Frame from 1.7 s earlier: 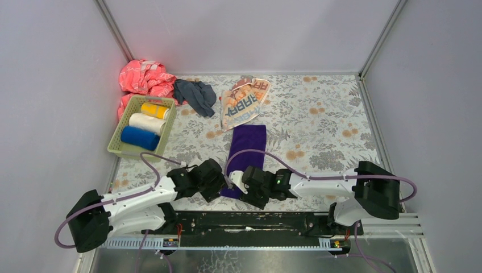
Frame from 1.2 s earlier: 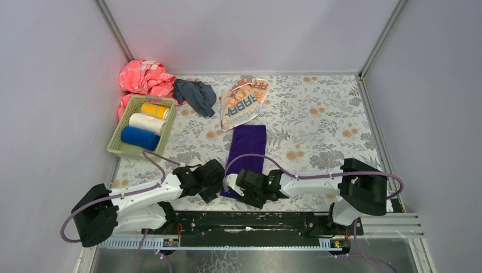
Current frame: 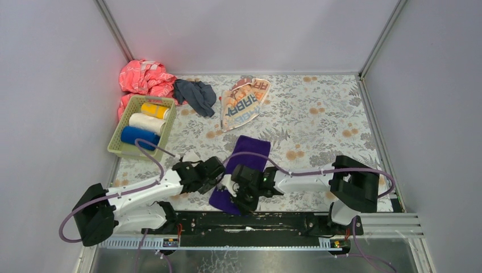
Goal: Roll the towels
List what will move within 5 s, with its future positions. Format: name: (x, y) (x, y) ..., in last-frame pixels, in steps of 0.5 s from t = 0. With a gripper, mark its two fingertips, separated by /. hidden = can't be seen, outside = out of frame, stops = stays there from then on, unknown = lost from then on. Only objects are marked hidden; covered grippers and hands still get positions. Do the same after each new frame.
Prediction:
purple towel: (241, 175) (241, 174) (242, 173) (242, 173) (242, 173) (242, 173) (242, 172) (242, 171) (244, 171) (250, 164) (252, 164)
robot's left gripper: (210, 186)/(214, 183) (203, 176)/(213, 169) (206, 189)/(217, 182) (208, 185)/(221, 178) (206, 197)/(211, 194) (210, 200)/(218, 196) (213, 195)/(220, 191) (213, 197)/(220, 193) (213, 196)/(220, 193) (222, 179)/(227, 176) (217, 176)/(222, 173)
robot's right gripper: (242, 213)/(242, 213) (238, 193)/(238, 193) (246, 204)/(246, 204) (245, 203)/(246, 203) (245, 203)/(245, 203) (245, 202)/(245, 202) (246, 202)/(246, 202) (247, 195)/(252, 191) (238, 205)/(243, 197) (237, 202)/(242, 193) (238, 196)/(243, 188)

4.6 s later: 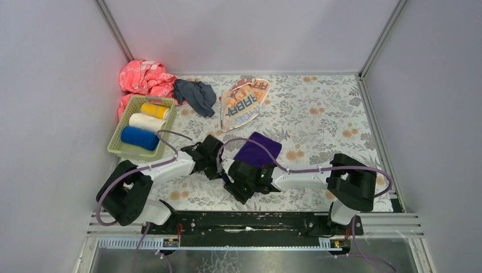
robot's left gripper: (221, 176)/(226, 173) (217, 176)/(222, 173) (211, 176)/(224, 168) (218, 178)/(230, 169) (223, 181)/(233, 175) (227, 181)/(234, 178) (229, 181)/(236, 177) (228, 180)/(236, 176) (216, 175)/(223, 171) (209, 174)/(222, 166) (215, 168)/(228, 159)
robot's right gripper: (237, 199)/(243, 190) (240, 193)/(243, 189) (242, 192)/(242, 192) (247, 194)/(247, 194) (248, 194)/(248, 194) (249, 189)/(252, 189) (243, 191)/(251, 184) (247, 195)/(255, 185) (237, 191)/(242, 183) (239, 188)/(239, 188) (244, 189)/(244, 189)

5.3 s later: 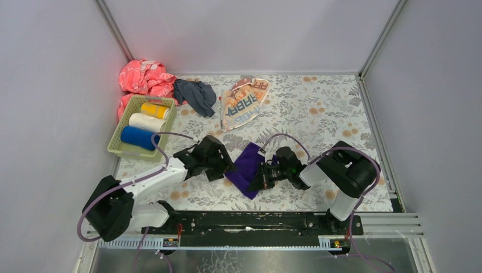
purple towel: (250, 170) (251, 169) (252, 168) (252, 167) (253, 167) (254, 164) (249, 162) (243, 163) (241, 169) (244, 170) (246, 167)
robot's left gripper: (224, 176)/(236, 169) (225, 177)/(237, 170) (224, 178)/(234, 171) (229, 177)/(236, 173) (230, 176)/(237, 172) (228, 175)/(235, 170) (217, 169)/(224, 165) (210, 169)/(223, 161) (209, 168)/(223, 158) (221, 175)/(232, 168) (225, 172)/(234, 167)
robot's right gripper: (248, 190)/(248, 190) (248, 188)/(248, 188) (247, 188)/(248, 188) (251, 181)/(254, 181) (244, 187)/(251, 179) (246, 190)/(253, 181) (236, 186)/(243, 176) (238, 180)/(239, 180) (239, 184)/(240, 184) (242, 184)/(243, 184) (243, 178)/(252, 174)

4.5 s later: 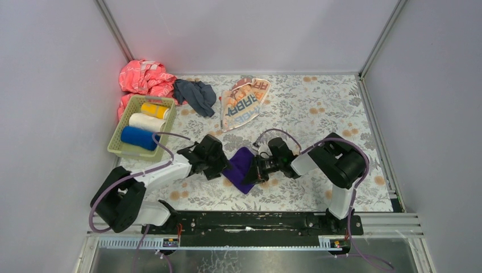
robot's left gripper: (221, 175)/(232, 168) (225, 172)/(234, 167) (225, 172)/(235, 166) (224, 170)/(235, 164) (213, 166)/(229, 157) (222, 172)/(236, 165) (228, 173)/(237, 168) (227, 173)/(238, 168) (226, 172)/(238, 166) (213, 165)/(229, 155) (226, 182)/(239, 172)
robot's right gripper: (242, 184)/(243, 184) (244, 178)/(252, 174) (241, 189)/(248, 178) (246, 181)/(249, 177) (243, 182)/(244, 181) (243, 185)/(243, 185) (246, 181)/(253, 179) (237, 191)/(247, 179) (244, 187)/(248, 182) (240, 185)/(244, 182) (238, 186)/(241, 186)

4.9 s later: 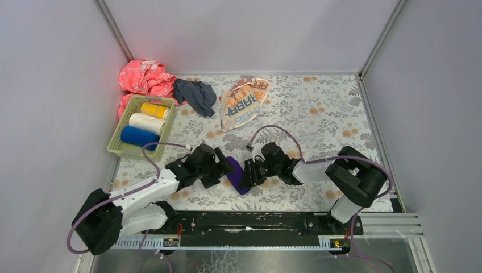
purple towel: (238, 175) (239, 175) (240, 175) (241, 174) (227, 157) (179, 133) (146, 134) (141, 142) (140, 146) (139, 150) (135, 150)
robot's left gripper: (220, 181)/(235, 170) (231, 181)/(241, 172) (233, 180)/(243, 172) (237, 178)/(243, 173) (227, 166)/(233, 161) (169, 121)/(174, 115) (136, 137)/(140, 130) (133, 146)/(137, 139) (133, 151)/(138, 141) (133, 156)/(141, 141) (122, 151)/(130, 132)
robot's right gripper: (238, 186)/(241, 185) (240, 186)/(242, 186) (242, 185)/(243, 186) (244, 184)/(245, 186) (245, 173)/(254, 175) (256, 158)/(270, 154) (260, 159)/(276, 153) (261, 159)/(276, 153) (260, 158)/(275, 152) (260, 158)/(275, 152) (262, 155)/(278, 149)

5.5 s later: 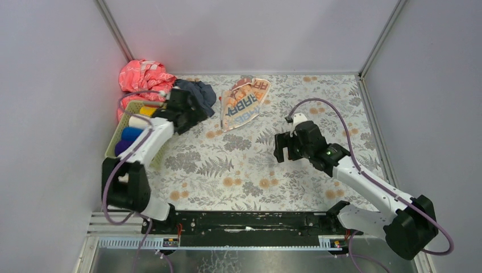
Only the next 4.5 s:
cream and orange lettered towel: (243, 103) (243, 103) (238, 116) (224, 138) (221, 139) (230, 137) (249, 140) stops
robot's left gripper: (189, 128)/(205, 118) (214, 123)/(226, 118) (213, 142)/(214, 141) (202, 164)/(204, 163) (202, 165)/(204, 165) (194, 151)/(196, 150) (195, 153)/(197, 153) stops
robot's right gripper: (275, 153)/(293, 147) (276, 154)/(295, 149) (272, 150)/(290, 145) (255, 138)/(269, 135) (237, 132)/(250, 129) (265, 127)/(265, 127) (296, 107)/(308, 105) (288, 144)/(298, 144) (286, 143)/(293, 144) (294, 145)/(294, 145)

